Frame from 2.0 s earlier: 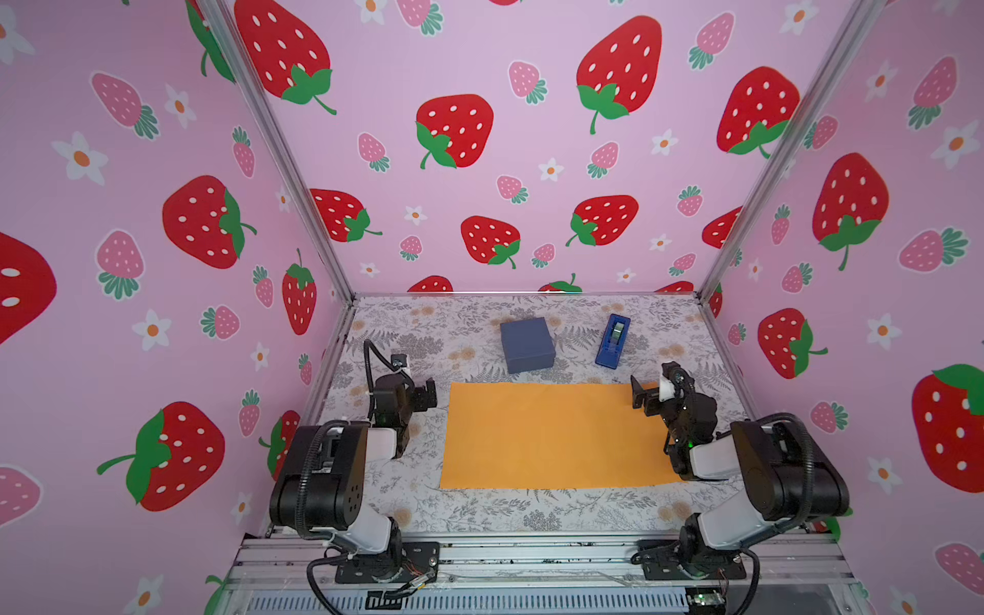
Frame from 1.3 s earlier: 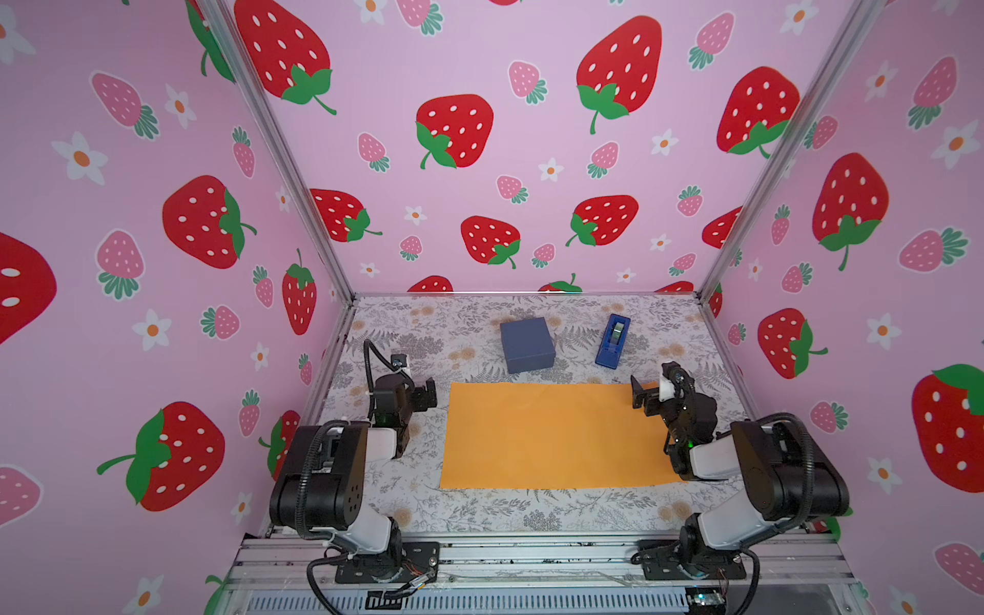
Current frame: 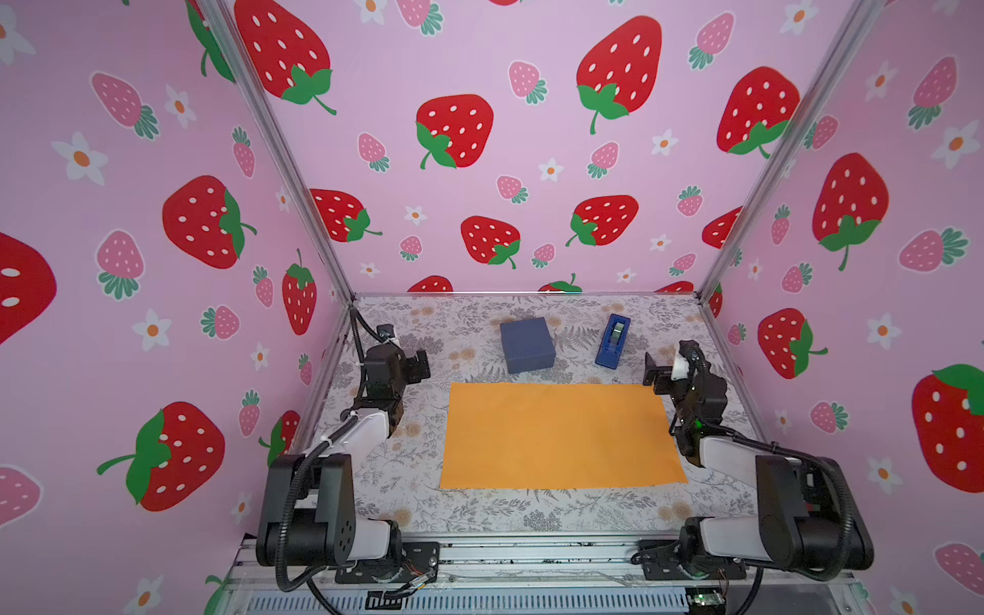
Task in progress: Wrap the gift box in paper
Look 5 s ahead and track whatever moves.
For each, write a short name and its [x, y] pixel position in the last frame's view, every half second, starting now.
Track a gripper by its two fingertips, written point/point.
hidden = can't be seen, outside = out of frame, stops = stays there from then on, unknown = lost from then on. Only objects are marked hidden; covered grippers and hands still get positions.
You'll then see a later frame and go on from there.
orange wrapping paper: [560, 435] [560, 435] [556, 436] [553, 436] [543, 439] [534, 441] stops
left gripper: [426, 354]/[420, 349] [467, 332]/[458, 323] [482, 343]/[472, 331] [496, 353]/[485, 339] [505, 358]/[495, 343] [509, 352]/[499, 336] [517, 338]/[508, 322] [524, 333]/[514, 315] [524, 334]/[513, 315] [520, 332]/[511, 313] [516, 329]/[508, 311]
right gripper: [646, 358]/[647, 352] [613, 335]/[618, 326] [620, 360]/[627, 349] [626, 385]/[636, 372] [623, 395]/[634, 381] [609, 376]/[618, 363] [570, 349]/[581, 335] [543, 345]/[556, 332] stops

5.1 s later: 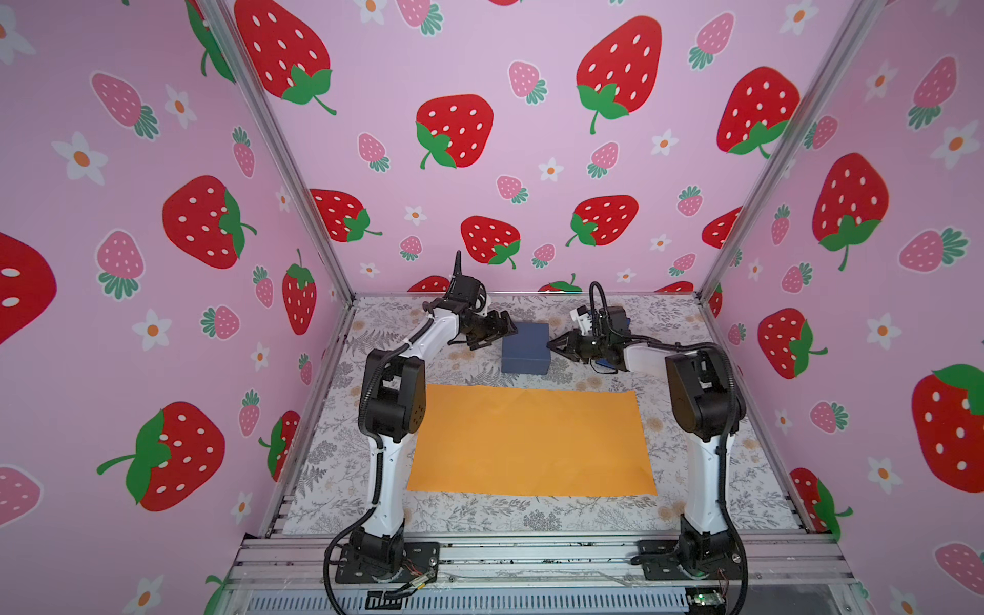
blue gift box: [526, 347] [527, 347] [528, 347] [530, 345] [530, 342] [527, 344] [526, 382] [537, 423] [542, 426] [536, 429] [532, 430]
left gripper: [515, 329]/[507, 311] [518, 332]/[508, 314] [521, 334]/[506, 319] [526, 332]/[508, 321] [530, 330]/[510, 320] [526, 334]/[507, 323] [528, 373]/[507, 362] [541, 414]/[520, 403] [547, 420]/[527, 407] [542, 426]/[526, 408] [538, 426]/[525, 407]
right gripper: [547, 344]/[563, 335] [549, 343]/[565, 335] [551, 343]/[567, 335] [554, 343]/[569, 335] [559, 340]/[574, 332] [569, 327]/[586, 318] [576, 344]/[593, 335] [581, 366]/[598, 357] [581, 369]/[598, 360] [576, 379]/[593, 369] [565, 397]/[582, 384]

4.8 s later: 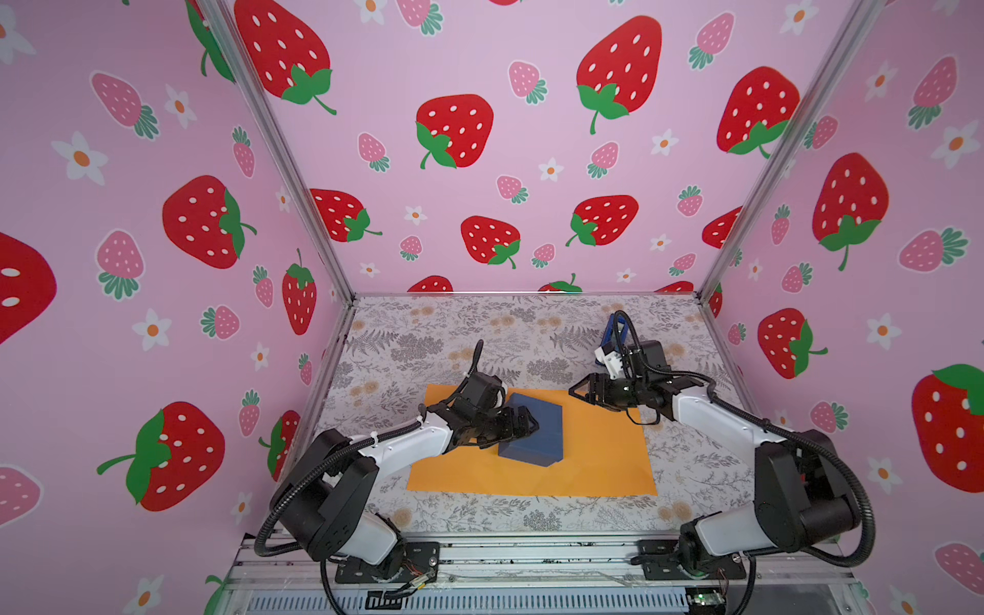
right gripper: [569, 391]/[586, 378] [560, 406]/[577, 392] [557, 406]/[573, 392] [551, 416]/[566, 401] [550, 412]/[566, 397] [543, 424]/[561, 407] stops

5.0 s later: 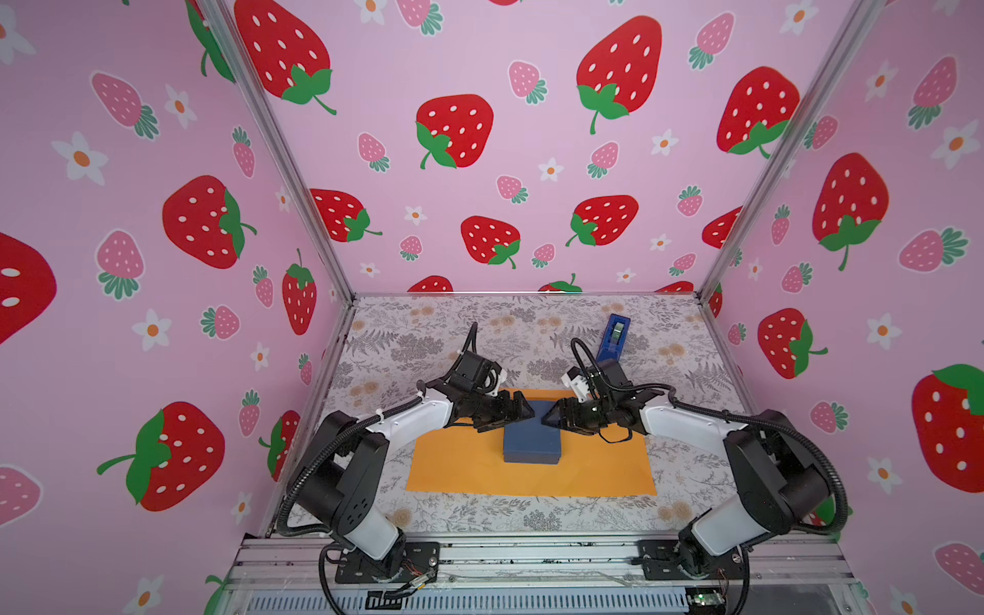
orange wrapping paper: [530, 441] [530, 441] [530, 441] [530, 441] [530, 441] [530, 441] [530, 441] [529, 441] [529, 441] [517, 440] [507, 440]
left gripper: [532, 415]/[521, 392] [532, 414]/[521, 391] [532, 414]/[521, 391] [535, 412]/[523, 390] [539, 409]/[527, 389] [546, 416]/[535, 396] [547, 417]/[536, 397] [547, 418]/[536, 398] [547, 417]/[537, 397] [556, 406]/[544, 386] [557, 401]/[544, 381]
right gripper: [541, 421]/[558, 401] [542, 419]/[558, 400] [543, 417]/[558, 399] [568, 412]/[584, 395] [609, 403]/[626, 391] [626, 422]/[643, 410] [627, 432]/[644, 420] [627, 441]/[645, 430] [627, 442]/[640, 436] [595, 433]/[605, 428] [572, 430]/[581, 425]

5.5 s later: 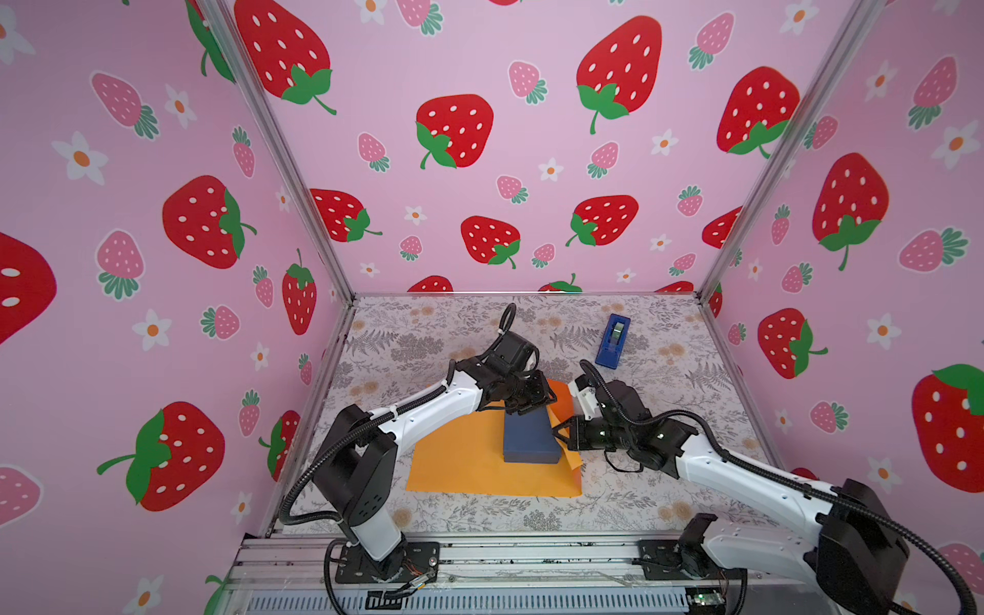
left gripper: [555, 398]/[543, 380] [552, 399]/[545, 380] [549, 401]/[545, 382] [540, 402]/[538, 383] [528, 401]/[527, 381] [518, 406]/[519, 387] [512, 415]/[512, 397] [507, 425]/[493, 405] [505, 427]/[489, 407] [507, 416]/[493, 396] [505, 420]/[492, 399]
right gripper: [552, 430]/[561, 424] [549, 429]/[557, 422] [548, 427]/[558, 418] [555, 415]/[568, 405] [551, 417]/[565, 406] [538, 427]/[554, 413] [532, 432]/[549, 417] stops

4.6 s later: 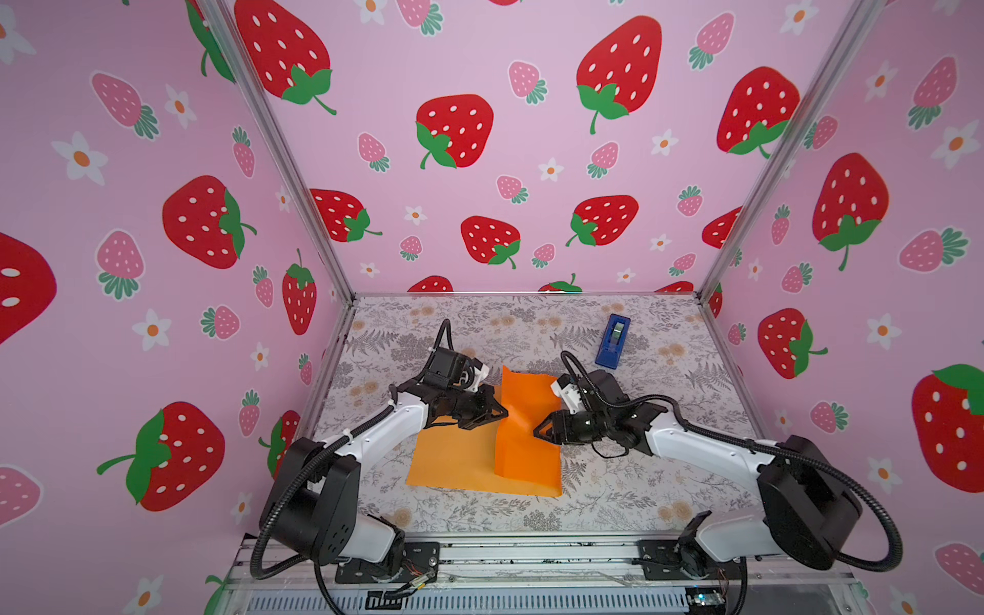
orange wrapping paper: [492, 434] [492, 435] [491, 435] [490, 435] [490, 435] [495, 435] [506, 436] [514, 437] stops
left gripper: [507, 414]/[494, 394] [504, 421]/[492, 400] [501, 423]/[491, 401] [504, 421]/[491, 401] [506, 419]/[490, 402] [508, 421]/[491, 403] [519, 422]/[502, 405] [528, 423]/[510, 406] stops
right gripper: [534, 432]/[549, 417] [532, 432]/[549, 417] [529, 429]/[546, 414] [529, 430]/[546, 415] [530, 430]/[546, 415] [543, 421]/[559, 407] [561, 414]/[580, 400] [563, 423]/[581, 407] [567, 423]/[584, 407] [553, 418]/[569, 407] [550, 430]/[567, 418]

